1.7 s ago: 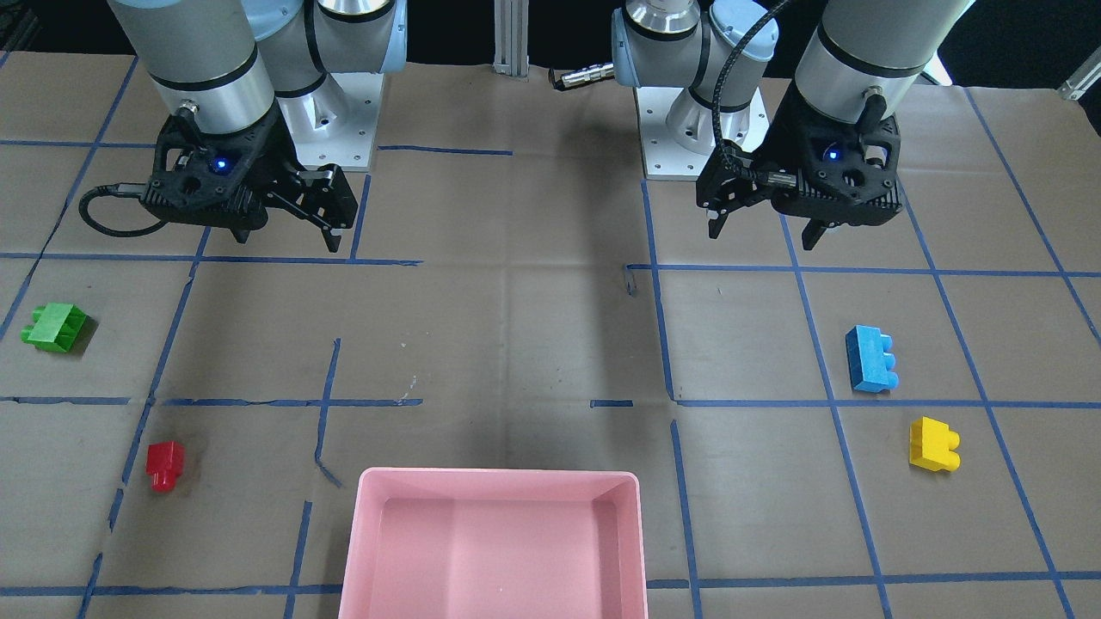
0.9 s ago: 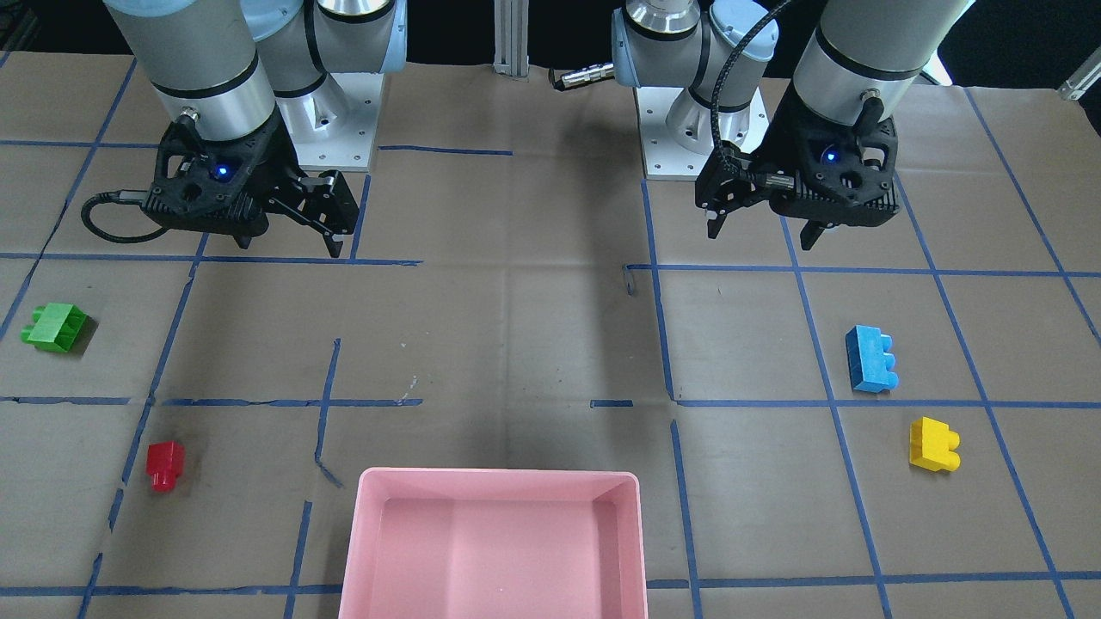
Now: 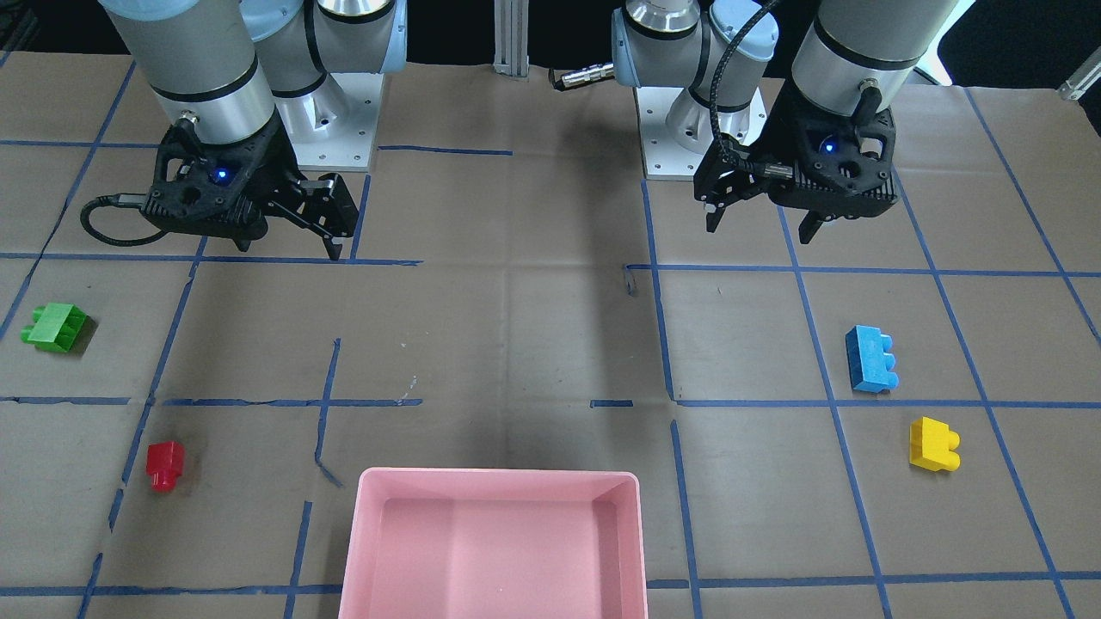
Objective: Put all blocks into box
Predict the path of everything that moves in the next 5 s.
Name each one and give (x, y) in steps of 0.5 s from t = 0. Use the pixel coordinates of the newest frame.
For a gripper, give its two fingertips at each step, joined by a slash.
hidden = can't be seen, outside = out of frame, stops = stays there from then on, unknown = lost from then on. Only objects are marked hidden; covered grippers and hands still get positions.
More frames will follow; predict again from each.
robot's left gripper: (798, 238)/(714, 227) (872, 245)/(787, 233) (1016, 238)/(936, 223) (1019, 249)/(948, 234) (979, 305)/(915, 292) (934, 356)/(876, 339) (926, 378)/(869, 356) (912, 383)/(857, 361) (902, 381)/(848, 361) (898, 380)/(848, 362) (892, 380)/(852, 366)
robot's right gripper: (336, 256)/(253, 247) (335, 256)/(253, 247) (291, 259)/(207, 251) (116, 254)/(23, 252) (55, 275)/outside (63, 304)/outside (57, 334)/outside (60, 342)/outside (67, 334)/(7, 330) (71, 333)/(12, 328) (78, 330)/(20, 326)

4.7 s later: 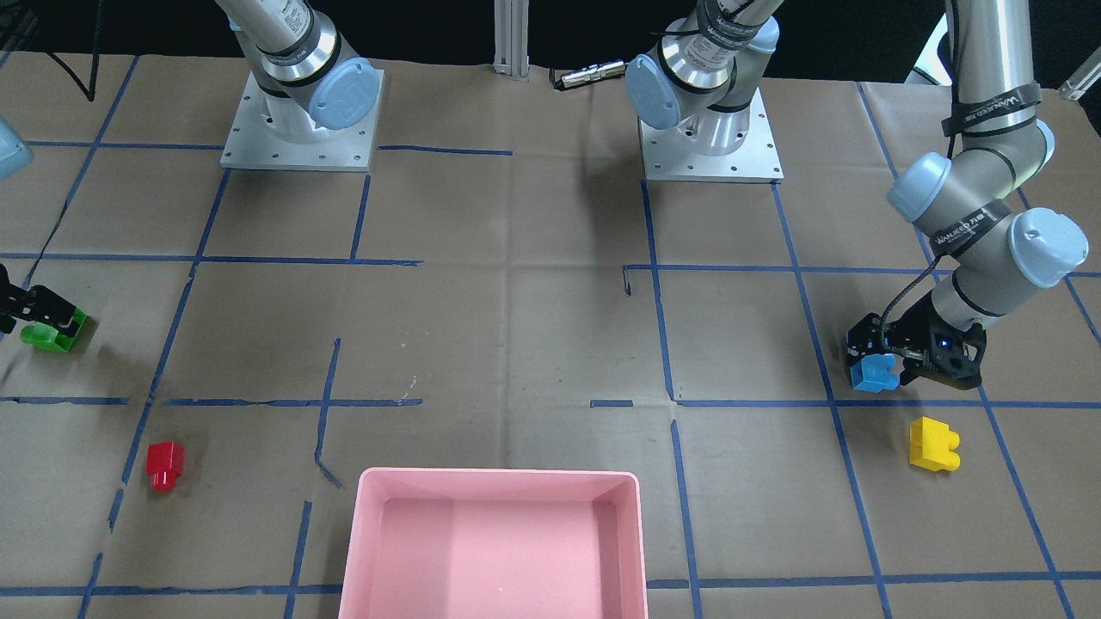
blue block: (872, 359) (898, 360) (924, 361) (937, 370) (901, 409) (783, 458) (589, 518) (562, 558) (568, 565) (575, 572) (580, 578)
green block: (55, 327) (55, 327) (55, 327) (52, 326) (39, 325) (33, 325) hidden hidden hidden hidden (404, 440)
robot's left gripper: (897, 380)/(849, 363) (890, 380)/(854, 367) (919, 381)/(880, 368) (989, 385)/(942, 371) (908, 455)/(857, 451) (727, 506)/(674, 516) (604, 544)/(553, 559) (603, 582)/(549, 598) (646, 558)/(567, 581) (819, 509)/(736, 517) (1005, 481)/(925, 470)
robot's right gripper: (74, 331)/(16, 327) (79, 330)/(21, 326) (76, 330)/(22, 325) (75, 330)/(33, 327) (49, 327)/(9, 323) outside outside (69, 400)/(13, 411) (175, 406)/(119, 421) (323, 390)/(267, 401) (497, 477)/(446, 488)

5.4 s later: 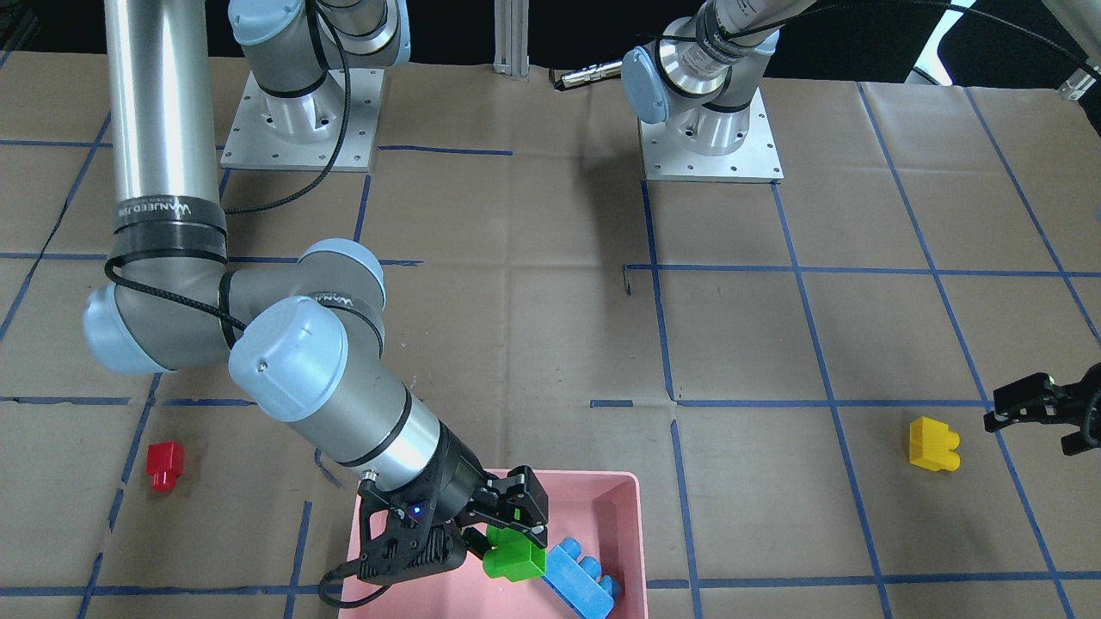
green block: (514, 552) (477, 569) (440, 587) stops
yellow block: (934, 445) (934, 445) (934, 445) (934, 445) (934, 445) (940, 448) (939, 454) (937, 461) (934, 468) (682, 533) (559, 569)
red block: (165, 464) (165, 464) (165, 464) (165, 464) (165, 464) (165, 464) (165, 464) (165, 464) (165, 464) (165, 464) (142, 466)
robot's left gripper: (1059, 448)/(987, 427) (1014, 448)/(949, 420) (983, 457)/(919, 431) (967, 455)/(907, 432) (957, 454)/(900, 432) (952, 455)/(913, 440) (999, 454)/(955, 439) (1024, 448)/(974, 436) (860, 470)/(808, 472) (649, 515)/(597, 524) (579, 564)/(529, 577)
robot's right gripper: (541, 536)/(492, 548) (547, 547)/(482, 566) (503, 524)/(424, 551) (298, 453)/(199, 479) (160, 402)/(57, 424) (133, 444)/(39, 461) (157, 451)/(78, 463) (184, 440)/(113, 450) (190, 449)/(120, 459) (192, 456)/(130, 465) (177, 460)/(151, 464)

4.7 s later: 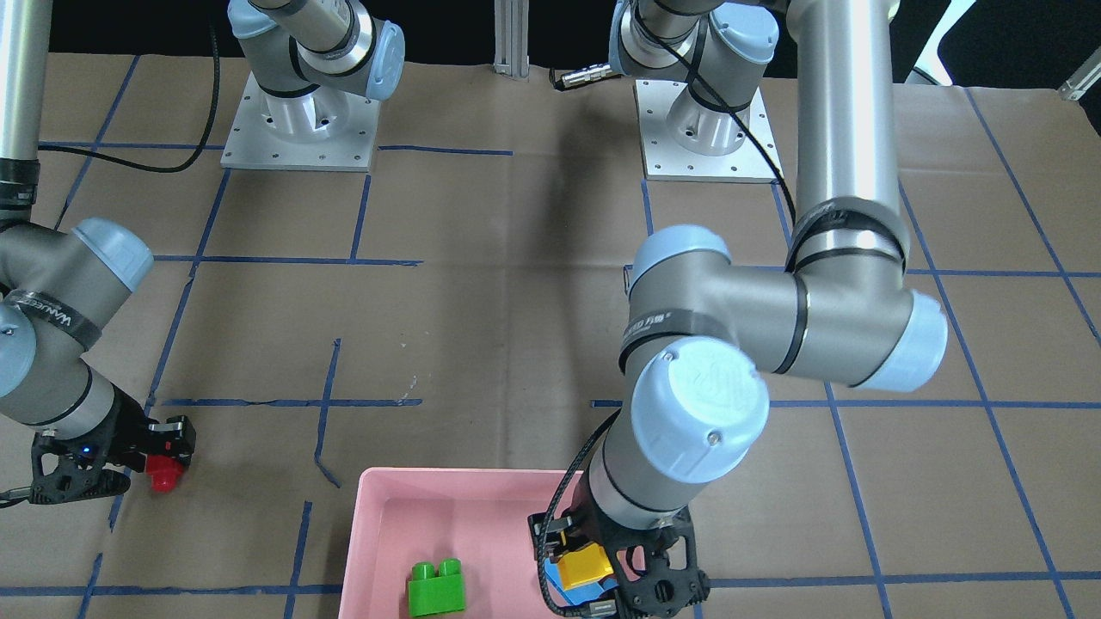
yellow block: (583, 559) (544, 576) (504, 593) (487, 600) stops
red block: (165, 464) (128, 466) (90, 468) (69, 473) (145, 495) (298, 531) (451, 568) (544, 592) stops
robot's left gripper: (607, 541)/(556, 552) (576, 568)/(526, 580) (644, 562)/(562, 574) (779, 463)/(688, 458) (806, 308)/(718, 293) (800, 260)/(715, 240) (803, 255)/(718, 234) stops
robot's right gripper: (187, 458)/(140, 465) (170, 462)/(144, 465) (136, 457)/(106, 461) (70, 460)/(33, 466) (229, 469)/(195, 477) (451, 524)/(421, 531) (535, 569)/(496, 579) (545, 542)/(463, 561) (468, 471)/(382, 493) (388, 327)/(294, 349) (363, 210)/(271, 227)

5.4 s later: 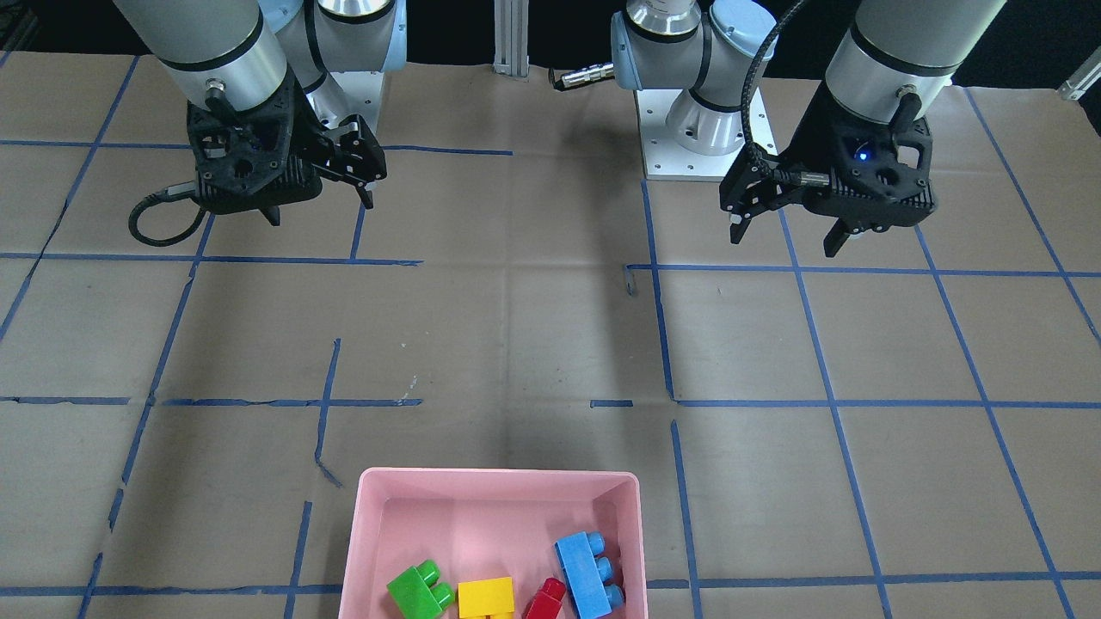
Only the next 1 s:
robot's right gripper: (366, 205)/(282, 219) (339, 204)/(250, 211) (335, 209)/(250, 202)

